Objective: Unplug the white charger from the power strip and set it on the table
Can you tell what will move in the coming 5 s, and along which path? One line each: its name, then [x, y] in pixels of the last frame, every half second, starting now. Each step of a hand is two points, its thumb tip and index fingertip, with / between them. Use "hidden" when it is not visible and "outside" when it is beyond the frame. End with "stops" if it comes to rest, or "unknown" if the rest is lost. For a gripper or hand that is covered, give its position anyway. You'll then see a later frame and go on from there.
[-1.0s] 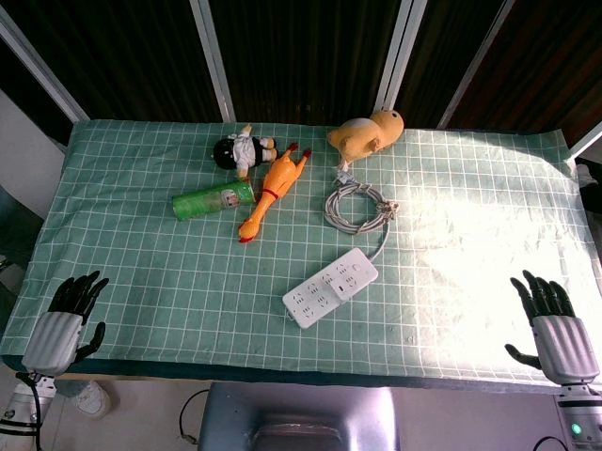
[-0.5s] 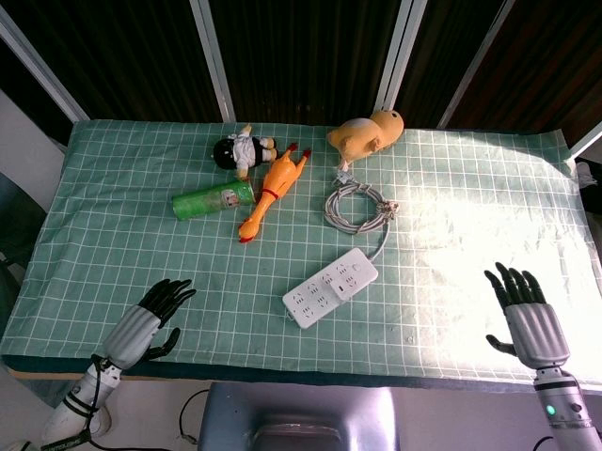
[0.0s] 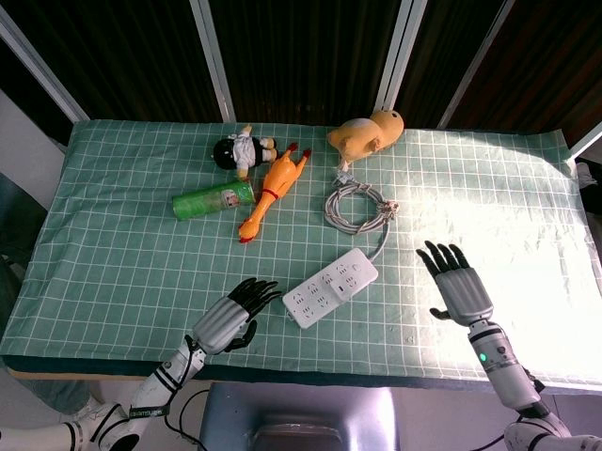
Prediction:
left robot hand: [254, 322]/[280, 293] [283, 335]/[309, 310] [295, 336]/[321, 312] [303, 338]/[328, 315] [305, 339]/[330, 317] [303, 339]/[328, 318] stops
right robot hand: [431, 310]/[418, 251] [399, 306]/[381, 250] [387, 305]/[366, 250] [373, 307]/[350, 253] [359, 309]/[336, 257] [348, 309]/[327, 267] [343, 305]/[326, 274] [340, 303]/[326, 278] [339, 303]/[324, 278] [338, 303]/[323, 277] [348, 300]/[332, 273]

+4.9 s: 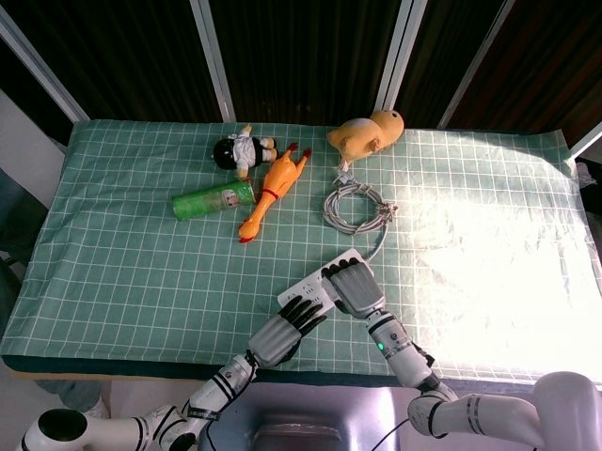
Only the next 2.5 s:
white charger: [335, 288] hidden hidden [431, 302] stops
left robot hand: [301, 339]/[325, 318] [295, 331]/[320, 308] [285, 323]/[311, 297] [251, 318]/[273, 289] [141, 308]/[148, 270] [75, 303]/[73, 259]
right robot hand: [338, 301]/[323, 274] [388, 297]/[371, 269] [438, 299]/[423, 272] [448, 306]/[433, 269] [502, 321]/[506, 267] [534, 331]/[550, 265]

